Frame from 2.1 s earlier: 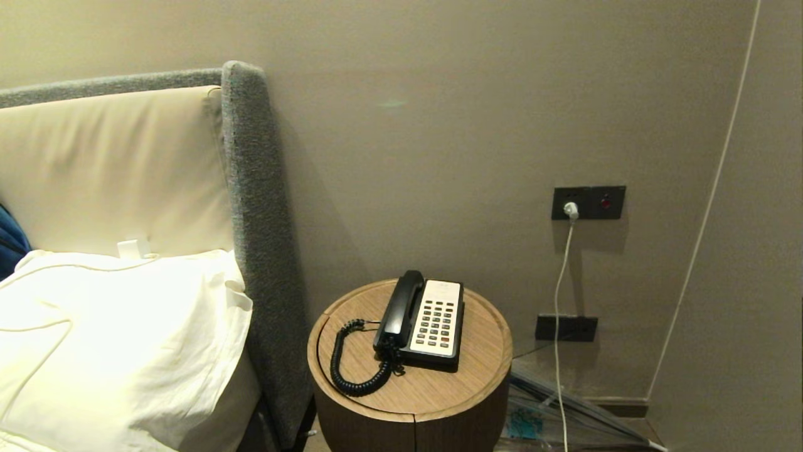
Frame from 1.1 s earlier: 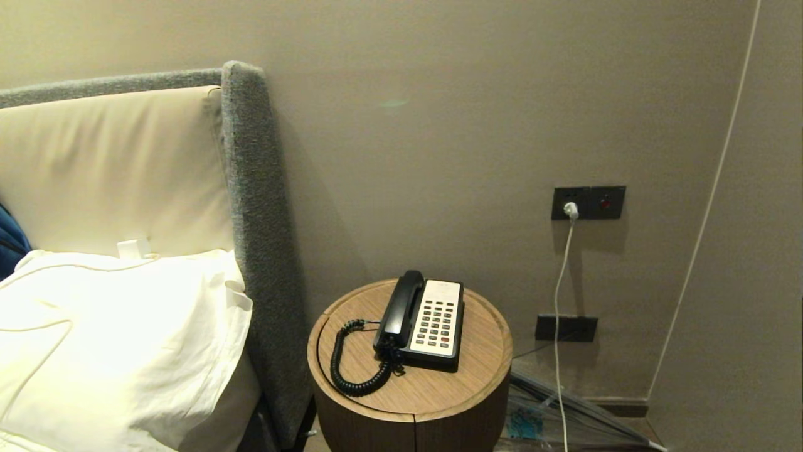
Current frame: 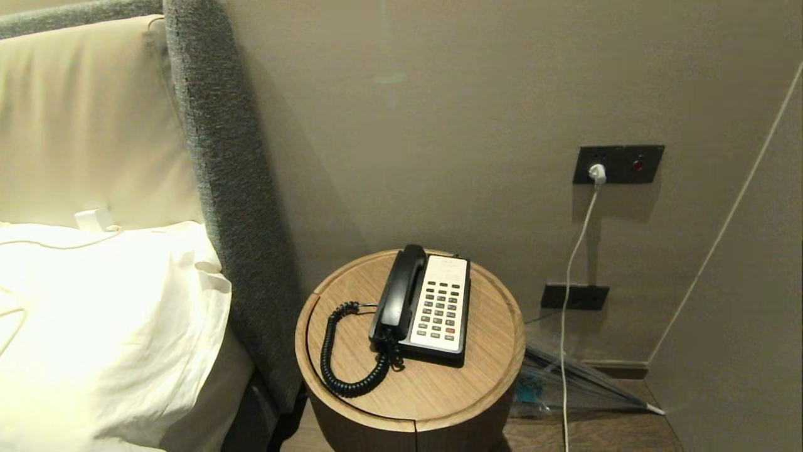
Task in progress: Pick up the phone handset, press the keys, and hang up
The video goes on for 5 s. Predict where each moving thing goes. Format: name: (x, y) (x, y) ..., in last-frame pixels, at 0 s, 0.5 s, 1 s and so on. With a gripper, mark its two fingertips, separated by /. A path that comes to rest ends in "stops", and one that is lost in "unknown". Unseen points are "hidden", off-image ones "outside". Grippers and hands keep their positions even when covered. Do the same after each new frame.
black phone handset: (400, 294) (400, 285) (400, 277) stops
phone base with white keypad: (422, 308) (423, 301) (424, 296) (426, 294) stops
robot's left gripper: outside outside outside outside outside outside outside outside (200, 220)/(203, 219) (295, 245)/(302, 245) (302, 256)/(354, 267)

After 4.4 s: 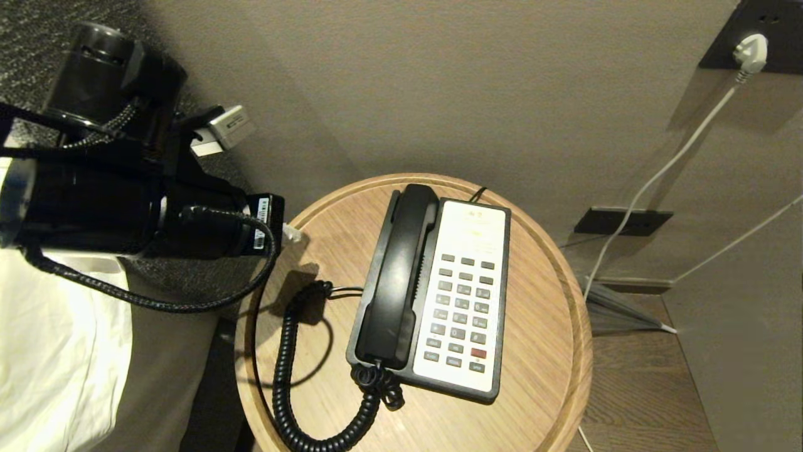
robot's left gripper: (297, 245)/(299, 245) (301, 256)/(346, 264) (319, 257)/(391, 287) (345, 251)/(427, 288) (352, 259)/(436, 294) (353, 263)/(437, 298) (354, 264)/(437, 300) (355, 263)/(438, 298) (362, 267)/(427, 294) (378, 272)/(410, 285) (376, 270)/(409, 283)

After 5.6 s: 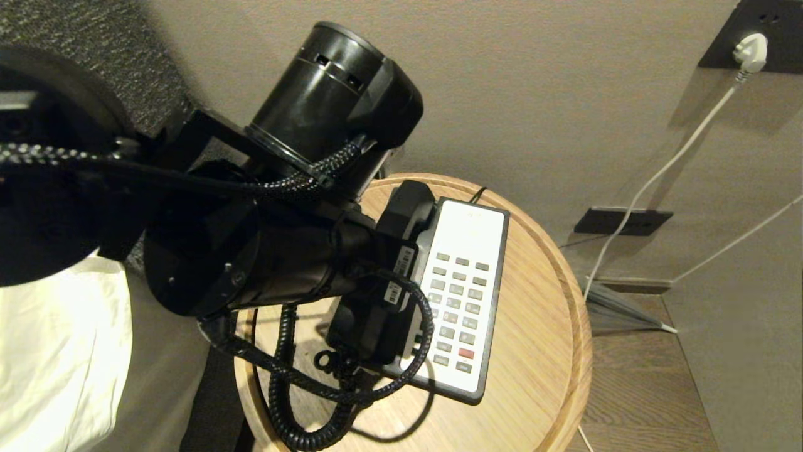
black phone handset: (383, 271) (364, 259) (321, 232) (248, 206) (184, 218) (141, 236) (115, 249) (106, 253) (104, 254) (103, 256) (104, 262)
robot's left gripper: (367, 263)/(401, 275) (354, 248)/(388, 258) (315, 219)/(350, 222) (245, 201)/(272, 180) (200, 238)/(218, 207) (136, 243)/(137, 210) (124, 247)/(121, 212) (118, 242)/(113, 206) (121, 248)/(116, 213) (120, 250)/(115, 215) (122, 255)/(117, 220)
robot's right gripper: outside outside outside outside outside outside outside (793, 231)/(794, 230) (532, 195)/(533, 195) (527, 242)/(529, 242) (496, 298)/(498, 298)

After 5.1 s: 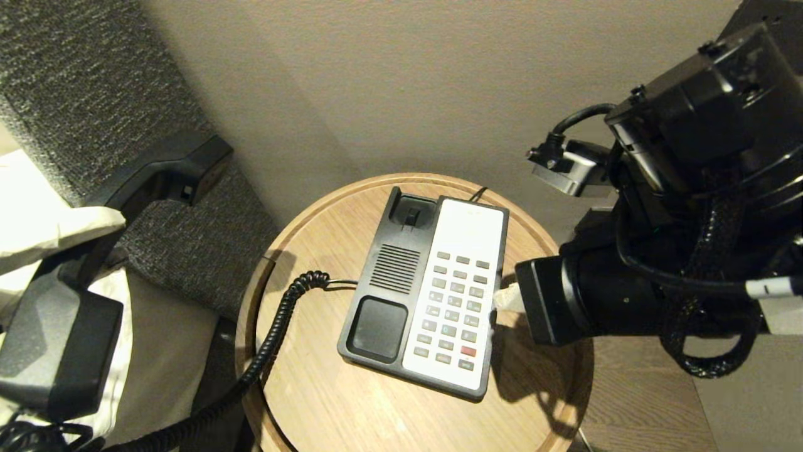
black phone handset: (104, 262) (106, 265) (108, 266) (109, 269) (109, 269) (111, 271) (111, 272) (111, 274) (112, 276) stops
robot's left gripper: (123, 256)/(118, 222) (124, 259)/(120, 225) (126, 261)/(123, 228) (129, 264)/(125, 232) (129, 265)/(126, 232) (130, 267)/(128, 235) (130, 267)/(128, 236) (131, 270)/(128, 239) (130, 270)/(127, 239) (132, 274)/(130, 243) (133, 276)/(131, 245)
robot's right gripper: (491, 304)/(493, 304) (475, 315)/(477, 314) (468, 312)/(470, 311) (476, 297)/(477, 297) (469, 292)/(471, 292) (467, 290)/(469, 289) (469, 296)/(471, 296) (470, 298)/(472, 298) (476, 290)/(478, 290) (475, 304)/(477, 303) (473, 307)/(475, 307)

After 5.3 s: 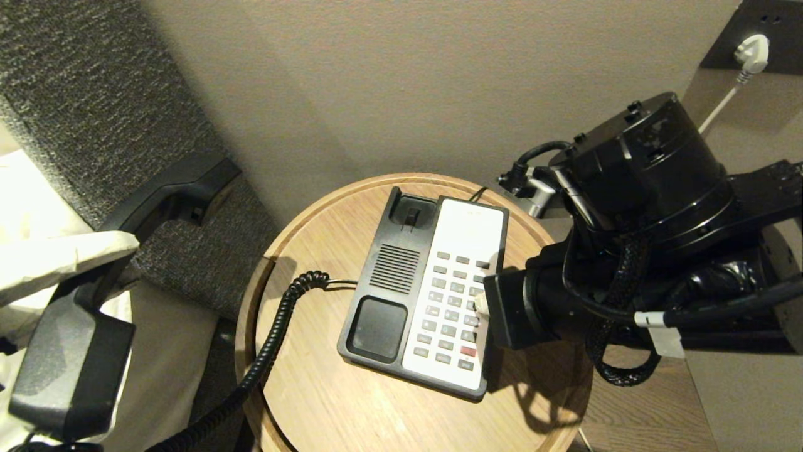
black phone handset: (115, 282) (114, 283) (113, 284) (113, 285) (115, 292) (114, 290) (110, 286) (120, 300) stops
robot's left gripper: (133, 276)/(131, 245) (133, 276)/(130, 245) (132, 278)/(129, 246) (133, 278)/(130, 247) (134, 284)/(131, 253) (134, 284)/(131, 254) (131, 281)/(128, 250) (140, 292)/(138, 262) stops
robot's right gripper: (473, 307)/(475, 307) (469, 310)/(471, 309) (468, 310)/(470, 309) (455, 322)/(457, 322) (459, 344)/(461, 343) (464, 348)/(466, 347) (462, 353)/(463, 353) (457, 371)/(459, 370) (463, 379)/(465, 378) (463, 382)/(465, 381) (458, 367)/(460, 366)

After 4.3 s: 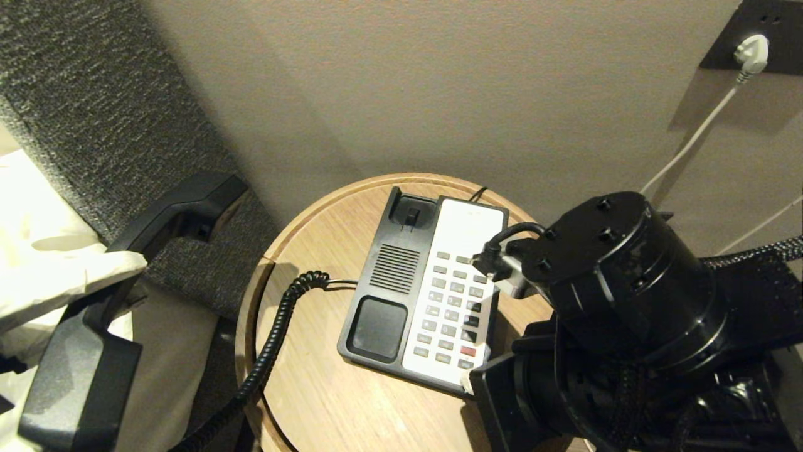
black phone handset: (122, 304) (122, 304) (121, 304) (120, 305) (119, 305) (118, 305) (117, 305) (117, 305) (119, 306) (177, 281) (243, 253)
robot's left gripper: (141, 294)/(139, 265) (141, 294)/(139, 265) (139, 293)/(136, 264) (139, 294)/(136, 265) (138, 295)/(136, 266) (137, 294)/(134, 265) (136, 294)/(134, 265) (137, 296)/(135, 267) (138, 296)/(136, 267) (153, 264)/(158, 242) (231, 243)/(254, 235)
robot's right gripper: (463, 381)/(465, 380) (459, 371)/(461, 370) (458, 369)/(460, 368) (460, 372)/(462, 371) (462, 367)/(464, 366) (462, 361)/(464, 360) (466, 364)/(468, 363) (467, 353)/(469, 353) (469, 347)/(471, 346) (512, 326)/(514, 325) (601, 304)/(602, 304)

